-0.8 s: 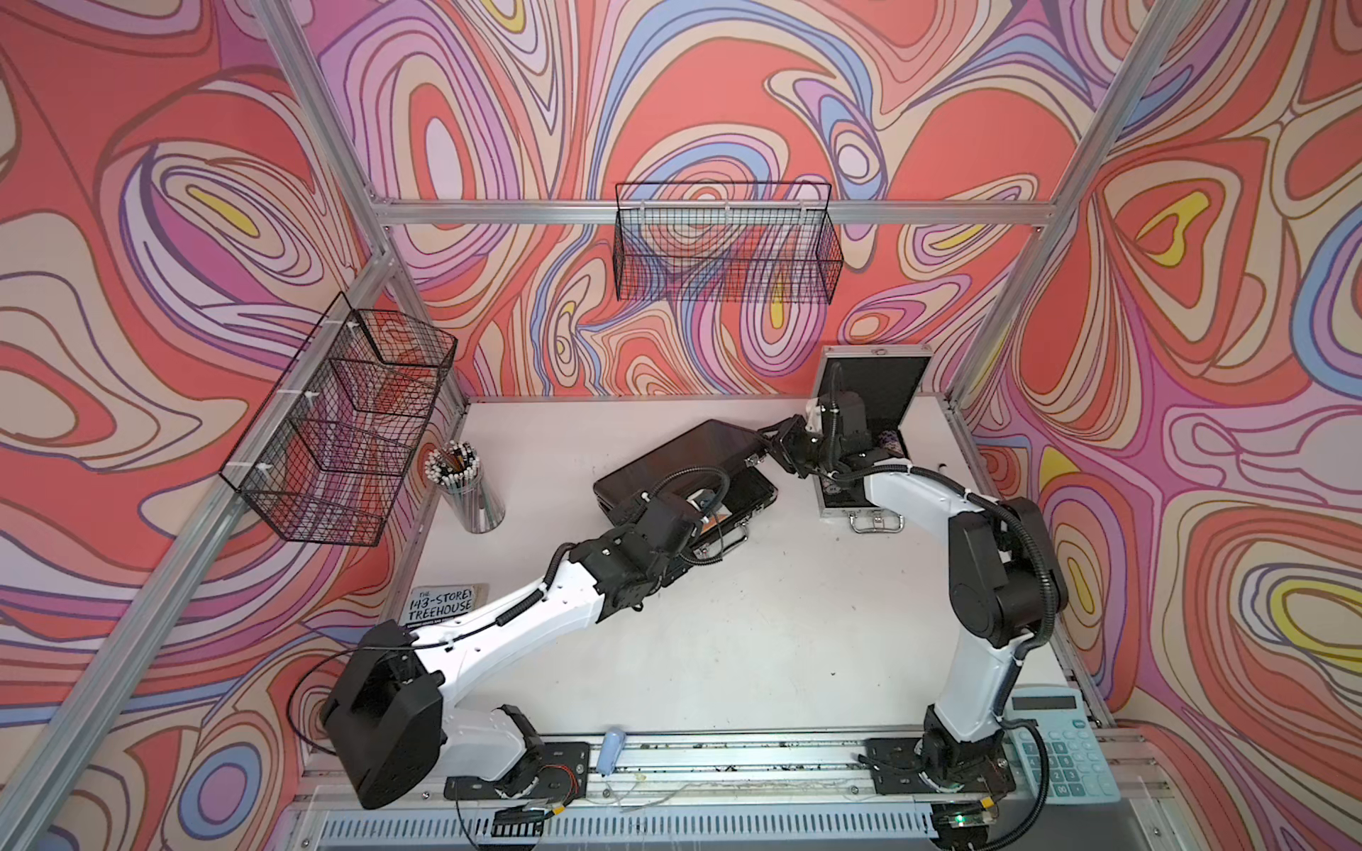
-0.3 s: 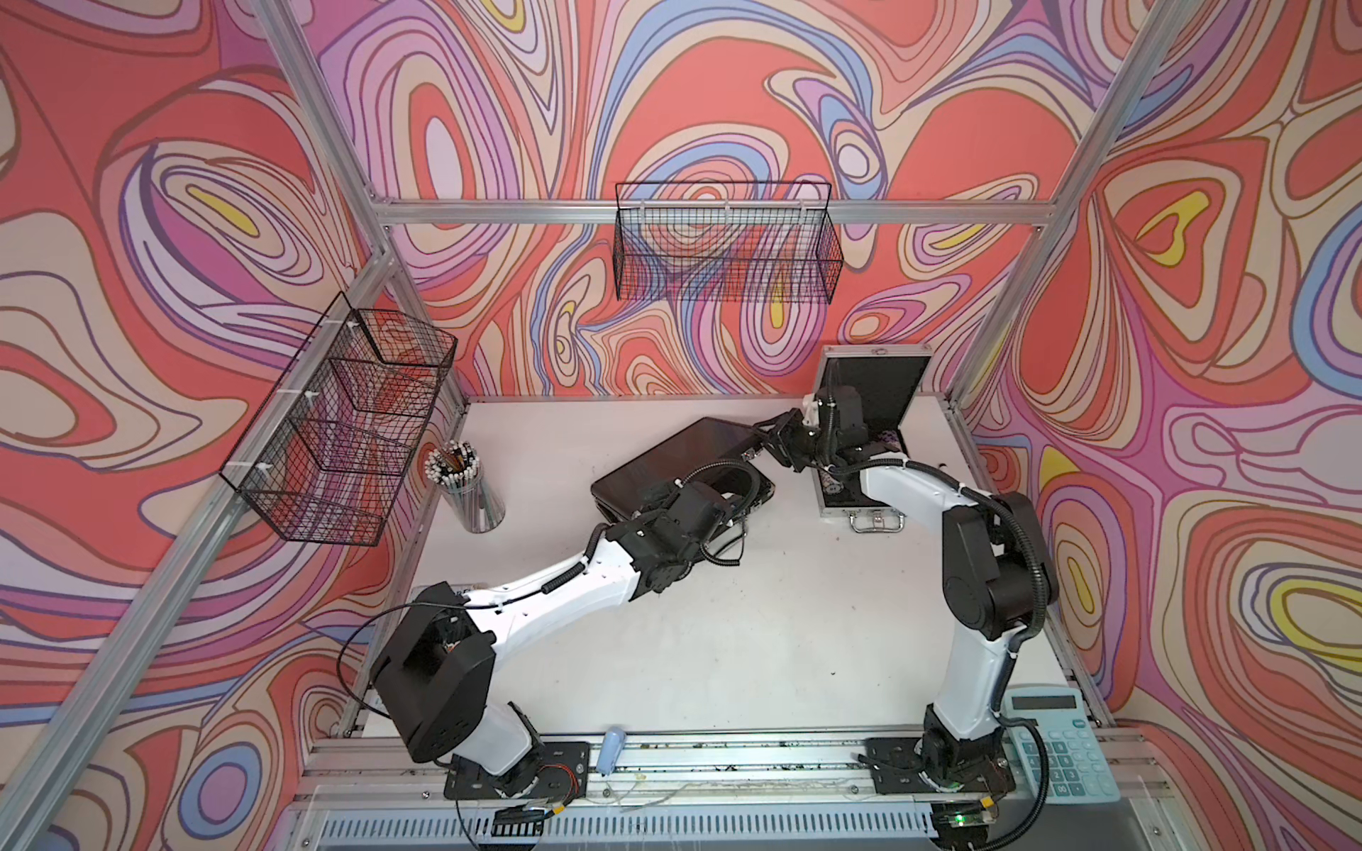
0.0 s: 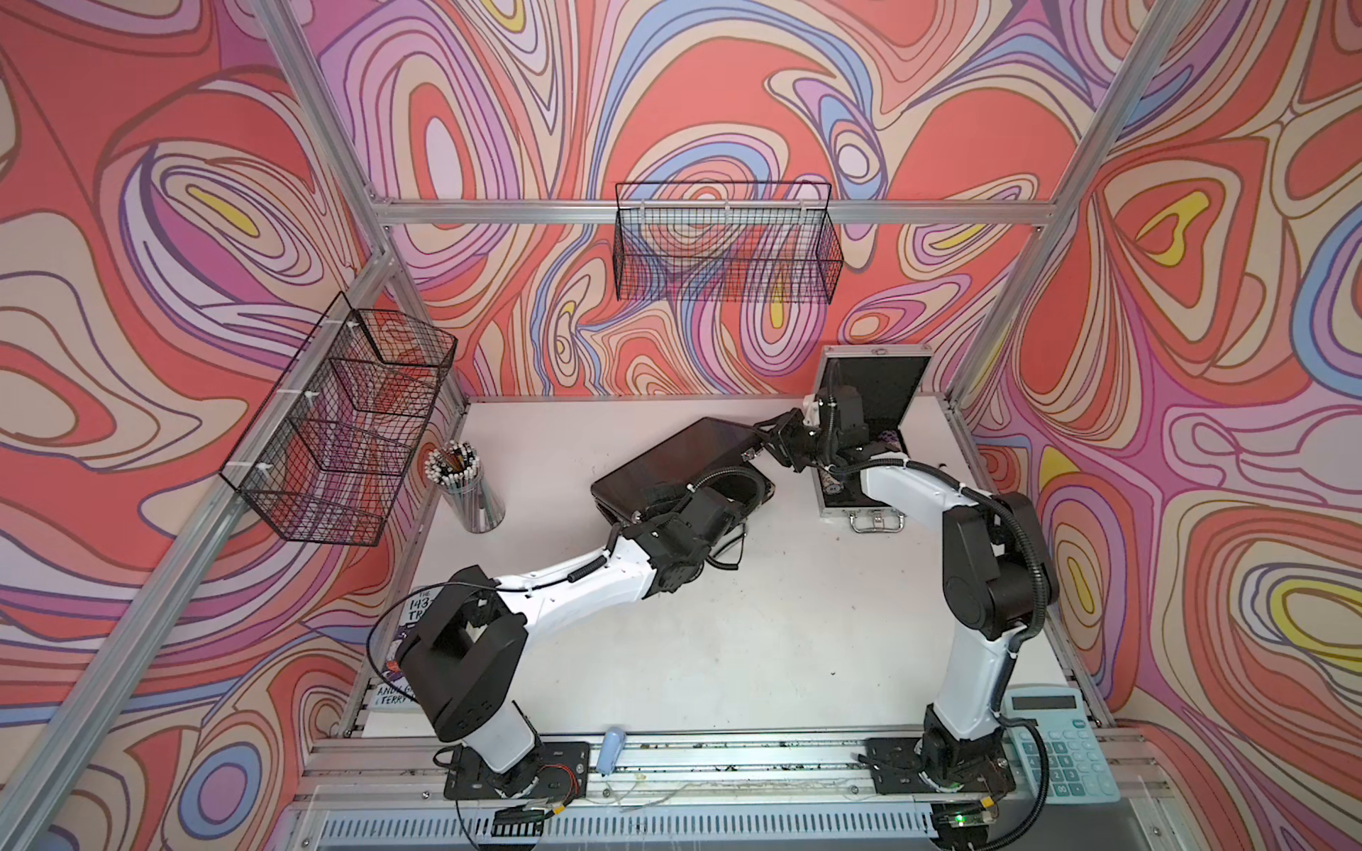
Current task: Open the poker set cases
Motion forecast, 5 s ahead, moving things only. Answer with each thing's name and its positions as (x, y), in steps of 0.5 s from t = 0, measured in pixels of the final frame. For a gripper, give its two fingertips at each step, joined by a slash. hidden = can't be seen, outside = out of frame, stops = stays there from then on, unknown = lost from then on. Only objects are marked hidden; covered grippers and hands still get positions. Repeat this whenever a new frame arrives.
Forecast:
large black poker case: (683, 491) (683, 491) (683, 491) (683, 491) (683, 491) (682, 490) (680, 485) (674, 471) (673, 465) (675, 460) (680, 451)
robot's left gripper: (661, 484)/(673, 533) (660, 478)/(673, 520) (651, 470)/(674, 512) (630, 455)/(659, 492) (565, 504)/(617, 506) (588, 551)/(629, 537) (597, 504)/(636, 491) (583, 478)/(621, 464) (575, 470)/(612, 455) (586, 455)/(618, 441) (598, 436)/(628, 423)
robot's right gripper: (754, 426)/(759, 437) (754, 424)/(759, 435) (754, 425)/(759, 436) (756, 429)/(760, 440) (756, 431)/(761, 441) (745, 414)/(750, 425) (723, 379)/(733, 398) (757, 396)/(774, 413) (748, 445)/(765, 450) (753, 466)/(761, 467) (772, 477)/(772, 477)

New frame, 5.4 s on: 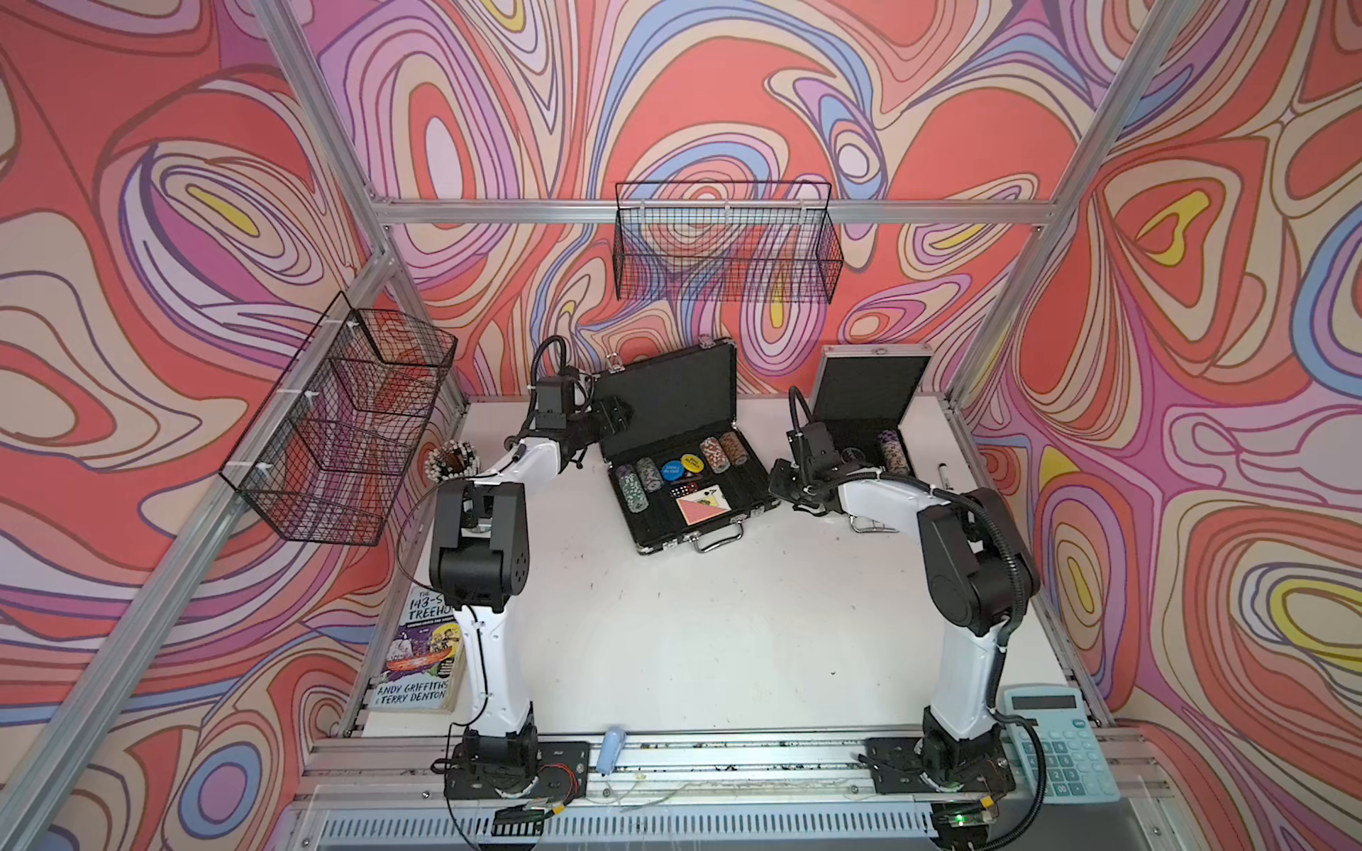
robot's left gripper: (603, 425)/(633, 411) (613, 417)/(643, 402) (607, 415)/(639, 399) (594, 402)/(627, 388) (600, 419)/(631, 404) (631, 414)/(660, 401) (631, 416)/(660, 403) (597, 395)/(634, 384) (520, 481)/(572, 469) (480, 536)/(532, 515) (501, 529)/(553, 518)
robot's right gripper: (776, 486)/(776, 486) (768, 505)/(783, 511) (773, 503)/(781, 506) (773, 502)/(781, 505) (775, 501)/(779, 503) (772, 513)/(775, 515) (772, 513)/(775, 515) (787, 493)/(805, 503) (857, 433)/(887, 446) (911, 497)/(943, 512) (895, 498)/(928, 509)

